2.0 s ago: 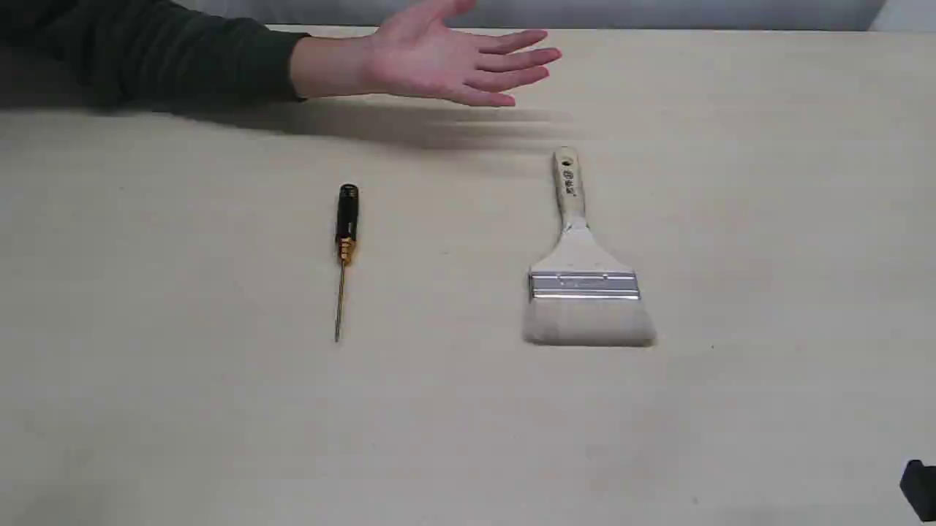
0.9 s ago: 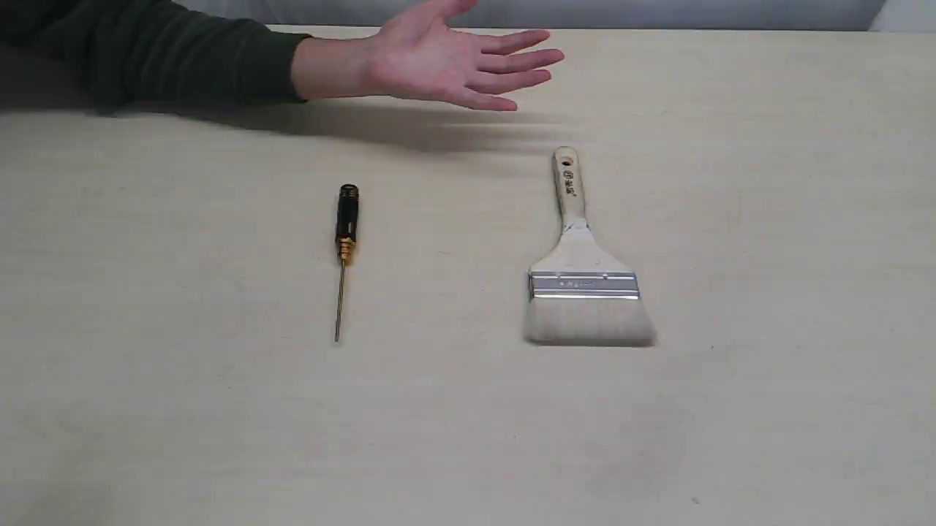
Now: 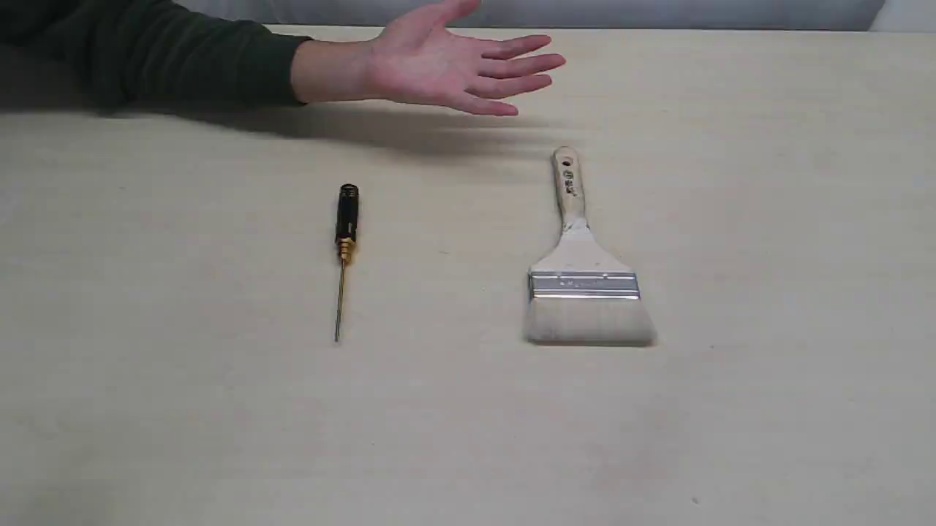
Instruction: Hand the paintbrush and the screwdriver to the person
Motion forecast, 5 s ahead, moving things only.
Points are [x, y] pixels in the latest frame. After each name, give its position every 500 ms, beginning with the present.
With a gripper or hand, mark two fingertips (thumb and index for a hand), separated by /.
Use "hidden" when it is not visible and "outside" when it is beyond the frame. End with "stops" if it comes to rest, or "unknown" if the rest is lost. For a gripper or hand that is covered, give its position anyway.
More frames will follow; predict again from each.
wide paintbrush with pale wooden handle: [584, 266] [584, 266] [584, 266] [584, 266] [584, 266] [588, 266] [598, 267] [616, 272] [636, 248] [627, 149] [569, 57]
robot's right gripper: outside [696, 7]/[723, 6] [586, 93]/[656, 80] [548, 178]/[609, 168] [541, 214]/[599, 204] [553, 237]/[607, 231] [565, 236]/[600, 230] [578, 238]/[612, 230] [602, 203]/[638, 196] [595, 96]/[634, 90] [539, 3]/outside

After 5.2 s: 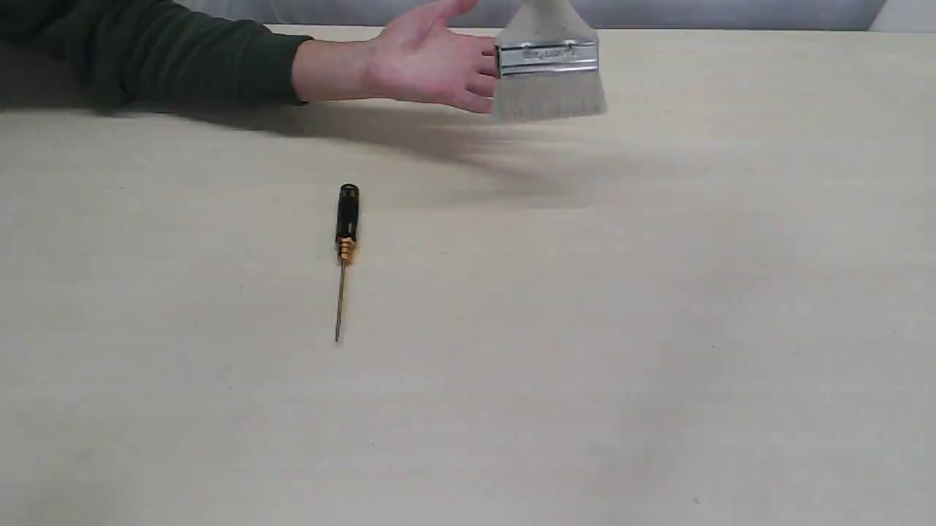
wide paintbrush with pale wooden handle: [546, 20] [524, 24] [502, 28] [465, 21] [419, 8] hidden hidden hidden hidden hidden hidden
person's hand: [475, 1]/[544, 37] [472, 1]/[547, 36] [469, 0]/[549, 35] [449, 0]/[531, 23] [419, 0]/[499, 4] outside outside outside outside outside [460, 0]/[533, 8]
robot's right gripper: outside outside [455, 5]/outside outside outside [394, 5]/outside [478, 150]/[537, 129] [390, 204]/[445, 179] [329, 206]/[379, 185] [313, 231]/[360, 213] [321, 229]/[368, 216]

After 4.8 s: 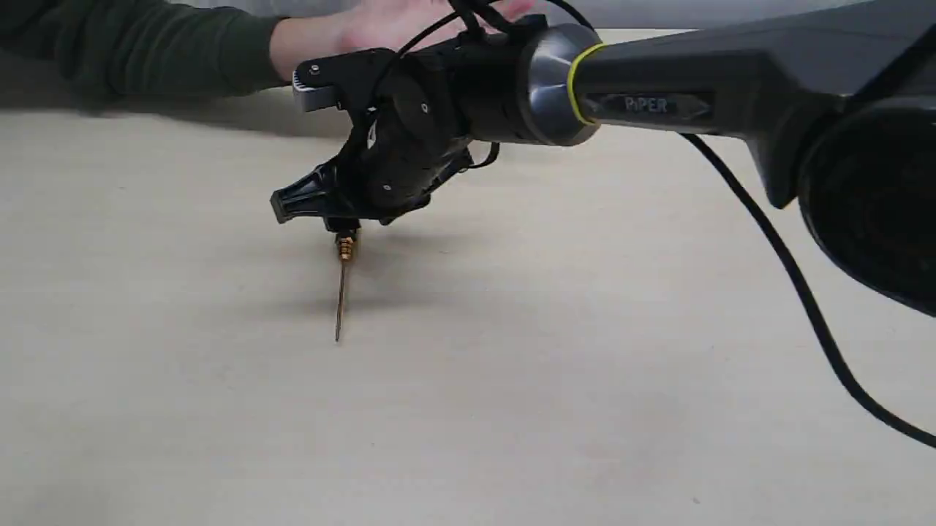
black and gold screwdriver: [345, 251] [357, 251] [369, 251] [390, 224] [411, 197] [418, 77] [443, 20] [462, 42] [472, 57] [459, 69] [446, 67]
person's hand: [458, 0]/[532, 1] [464, 0]/[534, 18] [471, 0]/[535, 35] [464, 4]/[535, 42] [456, 9]/[535, 48] [443, 13]/[537, 50] [436, 13]/[537, 50] [436, 14]/[538, 48] [436, 15]/[538, 44] [454, 18]/[522, 47] [469, 18]/[491, 44]
robot's right gripper: [322, 228]/[369, 214] [320, 244]/[366, 231] [344, 244]/[365, 237] [362, 228]/[383, 220] [378, 183]/[402, 172] [377, 56]/[403, 47] outside [414, 9]/[435, 2] [439, 36]/[478, 27] [427, 0]/outside outside

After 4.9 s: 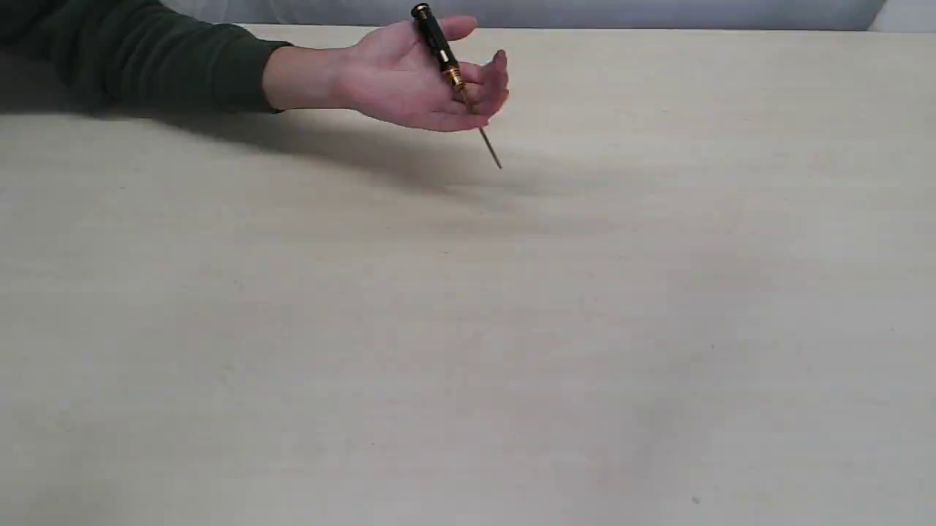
black and gold screwdriver: [453, 76] [418, 29] hidden hidden hidden hidden hidden hidden hidden hidden hidden
person's hand: [475, 22]/[503, 53] [443, 0]/[445, 12] outside outside outside outside outside outside outside outside outside
robot's right gripper: outside [562, 7]/[568, 6] [684, 78]/[691, 77] [822, 174]/[828, 172] outside outside [907, 292]/[913, 288] [901, 297]/[907, 294] [901, 297]/[907, 294] outside outside

